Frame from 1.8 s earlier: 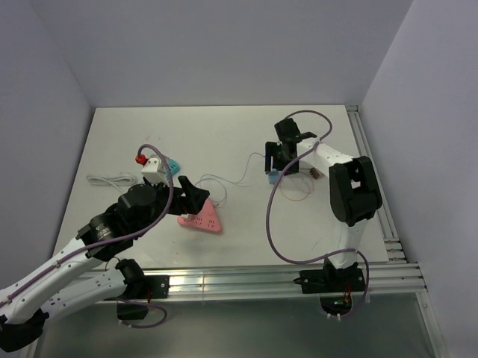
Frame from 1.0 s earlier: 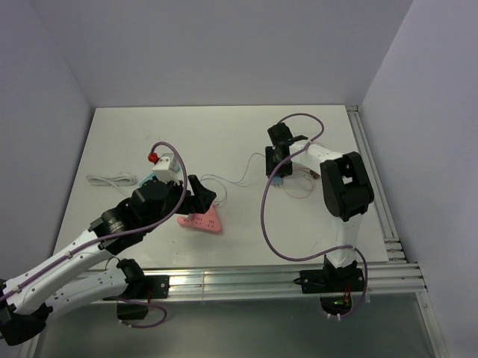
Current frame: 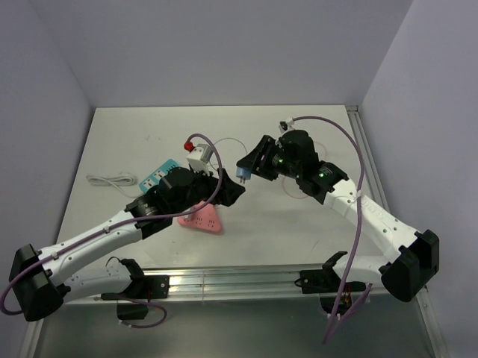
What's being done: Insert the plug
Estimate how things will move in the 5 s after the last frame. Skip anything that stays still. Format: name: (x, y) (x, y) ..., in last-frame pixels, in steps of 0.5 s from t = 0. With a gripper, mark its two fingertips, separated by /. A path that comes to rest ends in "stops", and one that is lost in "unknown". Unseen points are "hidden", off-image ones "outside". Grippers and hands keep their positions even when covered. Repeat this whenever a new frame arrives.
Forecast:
blue charger plug: (243, 172) (241, 175) (238, 177) (224, 181) (221, 186) (222, 188) (222, 188) (221, 191) (223, 200) (226, 209) (226, 213)
robot's left gripper: (224, 182)/(244, 188) (228, 179)/(245, 183) (239, 180)/(243, 181) (223, 185)/(228, 187) (224, 190)/(227, 194) (228, 192)/(229, 196) (226, 192)/(228, 196) (226, 193)/(228, 199) (209, 187)/(220, 203) (222, 202)/(229, 216) (223, 210)/(225, 214)
robot's right gripper: (238, 163)/(247, 169) (235, 167)/(244, 172) (233, 169)/(243, 174) (237, 172)/(253, 174) (229, 186)/(234, 180) (226, 185)/(227, 179) (225, 192)/(224, 186) (224, 193)/(224, 188) (223, 201)/(224, 196) (229, 212)/(229, 206) (228, 218)/(227, 209)

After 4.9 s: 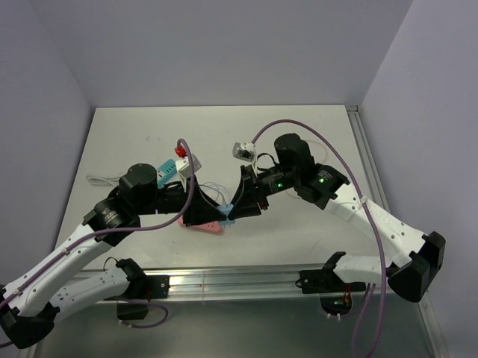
blue charger plug: (226, 214) (222, 209) (217, 204) (217, 204) (217, 206) (224, 216) (226, 218) (226, 218) (226, 217) (225, 215) (204, 171)
robot's left gripper: (224, 211)/(225, 214) (217, 202)/(219, 207) (216, 199)/(218, 204) (216, 198)/(218, 203) (212, 194)/(221, 211) (193, 182)/(201, 203) (225, 194)/(229, 212) (222, 203)/(224, 224) (226, 208)/(227, 222) (225, 213)/(226, 219) (203, 185)/(207, 191)
robot's right gripper: (228, 216)/(227, 210) (225, 215)/(224, 204) (220, 203)/(220, 200) (220, 205)/(219, 199) (219, 208)/(219, 203) (226, 216)/(226, 210) (229, 222)/(229, 215) (228, 219)/(228, 213) (226, 219)/(226, 212) (226, 218)/(226, 211) (240, 182)/(249, 173)

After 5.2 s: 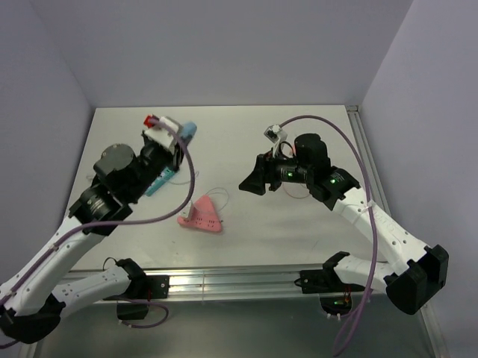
blue charger plug: (187, 132) (71, 45) hidden hidden (202, 186) hidden hidden hidden hidden hidden hidden
robot's left gripper: (183, 129)/(190, 134) (68, 49)/(79, 50) (126, 120)/(134, 123) (182, 156)/(186, 162) (200, 181)/(203, 187) (204, 198)/(207, 204) (203, 209)/(205, 215) (197, 216)/(198, 223) stops
robot's right gripper: (239, 186)/(250, 179) (239, 191)/(250, 185) (225, 200)/(235, 198) (213, 211)/(222, 209) (211, 217)/(219, 215) (211, 219)/(216, 218) stops

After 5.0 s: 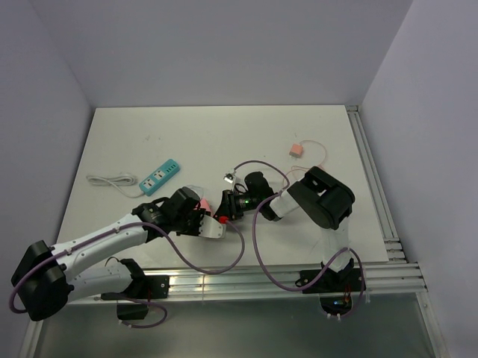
robot's left gripper: (198, 219)/(197, 226) (198, 218)/(197, 225) (200, 215)/(199, 221) (200, 214)/(199, 221) (200, 214)/(199, 221) (208, 206)/(204, 232) (202, 198)/(202, 226) (196, 160)/(214, 188) (193, 166)/(215, 185) (187, 176)/(207, 192) (195, 185)/(215, 200)
robot's right gripper: (210, 222)/(214, 221) (211, 221)/(214, 220) (211, 217)/(215, 216) (211, 216)/(215, 216) (211, 216)/(215, 216) (209, 221)/(213, 220) (208, 225)/(212, 224) (206, 219)/(217, 217) (232, 158)/(255, 161) (306, 154)/(325, 168) (312, 162)/(328, 175)

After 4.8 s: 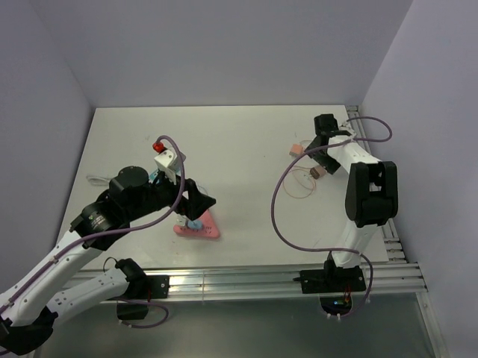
brown adapter plug: (317, 172) hidden hidden (242, 200) (234, 215) (231, 221) (228, 224) (227, 225) (219, 214) (204, 199) (192, 191)
robot's left gripper: (195, 184)/(215, 199) (193, 187)/(213, 202) (194, 186)/(216, 197) (194, 180)/(216, 181) (207, 208)/(221, 204) (216, 218)/(229, 216) (221, 219)/(231, 218) (227, 222)/(231, 222) (221, 215)/(225, 217) (201, 195)/(206, 201) (189, 188)/(194, 194)
robot's right gripper: (314, 158)/(330, 172) (314, 168)/(322, 174) (309, 155)/(319, 161) (245, 193)/(255, 183) (230, 226)/(236, 212) (228, 227)/(234, 213) (225, 229)/(230, 214) (223, 230)/(229, 215) (232, 219)/(251, 195) (247, 196)/(269, 192) (227, 208)/(244, 206)

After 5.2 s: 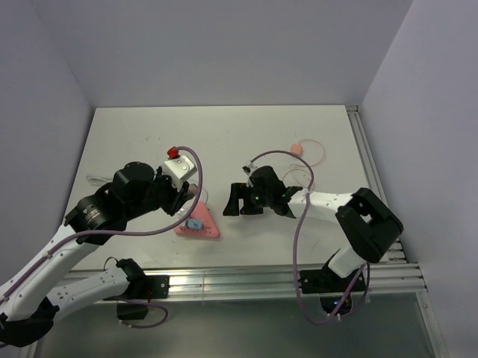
brown adapter plug: (190, 191) (196, 198) (199, 202) (199, 204) hidden hidden hidden hidden hidden hidden hidden
robot's left gripper: (188, 188)/(193, 193) (193, 196)/(197, 203) (201, 200)/(204, 206) (200, 203)/(203, 210) (209, 217)/(210, 225) (217, 229)/(217, 237) (215, 225)/(215, 232) (209, 222)/(210, 229) stops
robot's right gripper: (224, 212)/(240, 212) (212, 220)/(222, 218) (204, 215)/(212, 214) (204, 217)/(208, 216) stops

